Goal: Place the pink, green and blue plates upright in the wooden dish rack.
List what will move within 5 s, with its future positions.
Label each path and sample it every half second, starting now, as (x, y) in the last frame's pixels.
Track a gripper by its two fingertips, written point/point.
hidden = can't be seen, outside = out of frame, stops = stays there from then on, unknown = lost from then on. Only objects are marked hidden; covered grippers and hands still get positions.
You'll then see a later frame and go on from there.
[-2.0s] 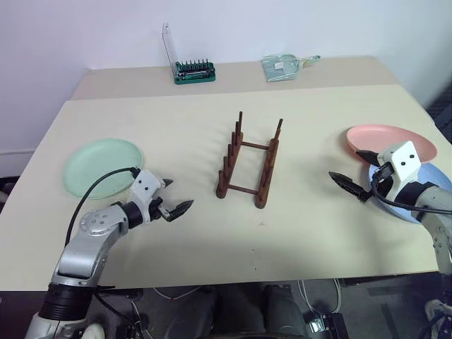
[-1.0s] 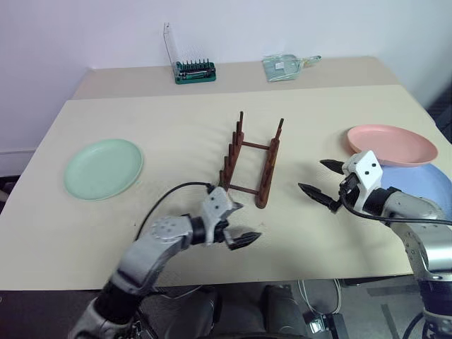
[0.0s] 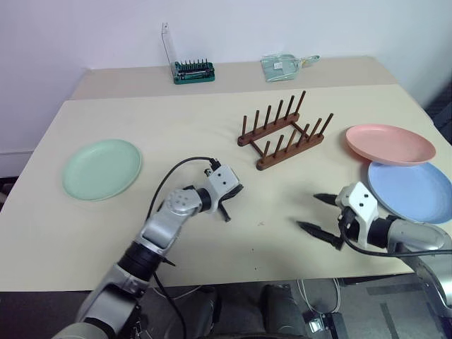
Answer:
wooden dish rack: (283, 135) (283, 135) (285, 136) (295, 161) (293, 164) (293, 163) (293, 158) (291, 146) stops
pink plate: (391, 145) (391, 145) (391, 145) (391, 145) (391, 145) (391, 145) (390, 144) (386, 143) (386, 143) (387, 139) (388, 131)
left gripper: (240, 184)/(244, 186) (247, 166)/(258, 179) (268, 159)/(278, 169) (259, 178)/(268, 191) (256, 174)/(261, 196) (246, 183)/(250, 194) (264, 185)/(267, 188) (260, 172)/(262, 175) (267, 178)/(267, 181) stops
right gripper: (313, 196)/(296, 222) (315, 198)/(296, 223) (310, 191)/(290, 217) (337, 184)/(311, 206) (338, 195)/(316, 215) (331, 197)/(328, 200) (327, 181)/(323, 184) (339, 162)/(331, 170) (395, 137)/(374, 160) (389, 144)/(385, 155) (382, 146)/(384, 150)

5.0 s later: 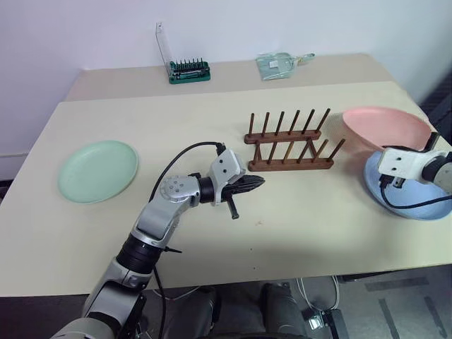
wooden dish rack: (291, 146) (291, 146) (291, 146) (291, 146) (291, 146) (291, 146) (289, 146) (285, 145) (281, 145) stops
pink plate: (388, 131) (378, 54) (359, 85) (346, 114) (347, 119) (350, 120) (350, 121) (347, 120) (343, 119) stops
green plate: (100, 170) (100, 170) (100, 170) (100, 170) (97, 171) (95, 171) (118, 159) (173, 130) (227, 102) (257, 76) (288, 62)
blue plate: (411, 185) (415, 188) (411, 185) (411, 185) (409, 184) (407, 184) (406, 185) (403, 183) (399, 182) stops
left gripper: (264, 179)/(265, 182) (256, 173)/(256, 176) (266, 176)/(266, 179) (262, 175)/(263, 177) (176, 163)/(184, 158) (62, 172)/(76, 160) (94, 181)/(101, 173) (138, 136)/(144, 131) (182, 92)/(187, 89) (82, 46)/(102, 32) (108, 80)/(135, 81)
right gripper: (382, 146)/(384, 150) (379, 61)/(375, 63) (362, 87)/(358, 89) (373, 95)/(357, 102) (354, 95)/(327, 117) (262, 131)/(250, 164) (253, 134)/(244, 161) (244, 129)/(242, 146) (235, 124)/(240, 130) (267, 107)/(265, 114) (293, 92)/(284, 95)

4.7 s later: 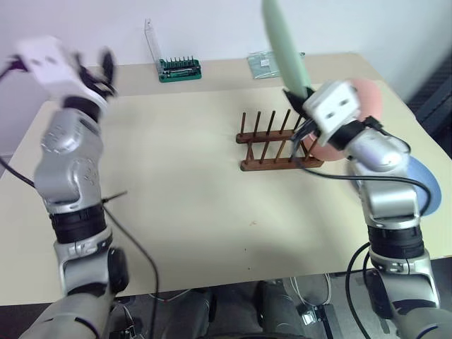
green plate: (286, 47) (290, 72) (294, 96) (295, 116) (294, 118) (297, 118) (297, 118) (294, 117) (292, 116) (290, 116) (299, 119)
blue plate: (398, 182) (398, 181) (398, 180) (398, 179) (399, 180) (403, 182) hidden hidden hidden (257, 88) (259, 105)
left gripper: (76, 52)/(107, 49) (130, 98)/(154, 103) (183, 144)/(200, 157) (226, 180)/(238, 200) (232, 179)/(243, 200) (235, 179)/(245, 200) (235, 178)/(245, 200) (233, 177)/(244, 199) (229, 177)/(240, 198) stops
right gripper: (293, 86)/(283, 89) (294, 97)/(285, 99) (294, 107)/(287, 110) (302, 109)/(292, 114) (370, 139)/(343, 157) (394, 178)/(376, 195) outside outside outside (260, 69)/(255, 71) (313, 69)/(305, 73)

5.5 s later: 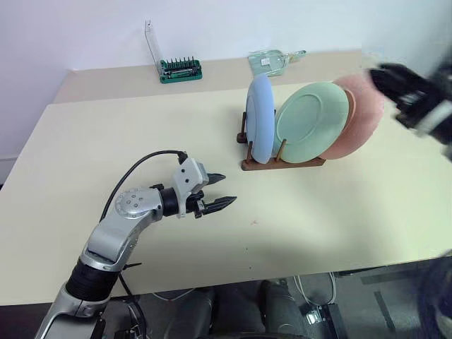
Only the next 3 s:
pink plate: (345, 117) (342, 117) (342, 117) (342, 119) (335, 119) (326, 118) (321, 117)
green plate: (311, 122) (307, 122) (299, 118) (292, 118) (289, 118) stops
blue plate: (260, 119) (257, 119) (256, 119) (256, 119) (254, 119) stops
left gripper: (227, 177)/(237, 197) (232, 179)/(242, 201) (232, 179)/(242, 201) (230, 175)/(241, 196) (219, 172)/(232, 191) (208, 168)/(221, 185) (191, 164)/(205, 179)
right gripper: (379, 65)/(369, 71) (355, 132)/(352, 135) (321, 128)/(318, 132) (369, 98)/(367, 102) (383, 110)/(380, 113) (383, 132)/(381, 135) (383, 146)/(380, 149)

